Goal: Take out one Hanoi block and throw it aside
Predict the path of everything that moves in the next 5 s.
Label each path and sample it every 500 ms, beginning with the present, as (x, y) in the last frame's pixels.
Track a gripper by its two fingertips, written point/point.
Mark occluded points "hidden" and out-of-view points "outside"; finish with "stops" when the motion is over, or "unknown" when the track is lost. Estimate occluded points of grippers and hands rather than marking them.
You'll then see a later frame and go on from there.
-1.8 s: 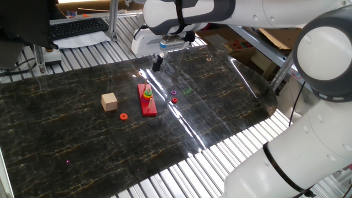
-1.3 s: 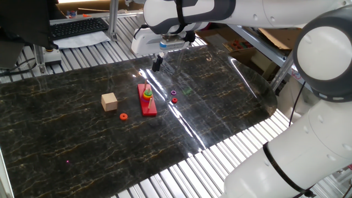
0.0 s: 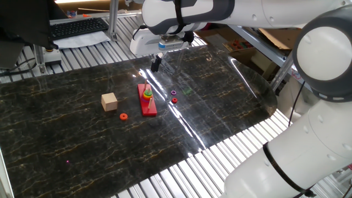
gripper: (154, 71)/(154, 71) (154, 71)/(154, 71) (154, 71)/(154, 71) (154, 72)/(154, 72) (153, 74)/(153, 74) (153, 74)/(153, 74) (154, 75)/(154, 75) (153, 79)/(153, 79) stops

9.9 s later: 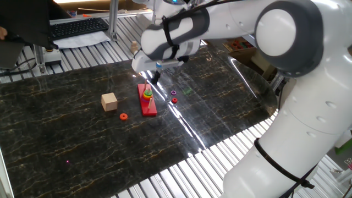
gripper: (154, 84)/(154, 84) (155, 81)/(155, 81) (155, 81)/(155, 81) (155, 81)/(155, 81) (156, 82)/(156, 82) (155, 81)/(155, 81) (155, 81)/(155, 81) (153, 79)/(153, 79) (149, 81)/(149, 81) (148, 81)/(148, 81) (147, 83)/(147, 83)

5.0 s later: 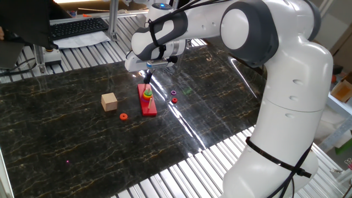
gripper: (147, 83)/(147, 83) (147, 83)/(147, 83) (147, 83)/(147, 83) (150, 83)/(143, 84) (155, 82)/(138, 85) (156, 83)/(138, 86) (156, 85)/(138, 88) (155, 89)/(138, 92) (157, 89)/(139, 92) (157, 92)/(140, 95) (157, 92)/(140, 95)

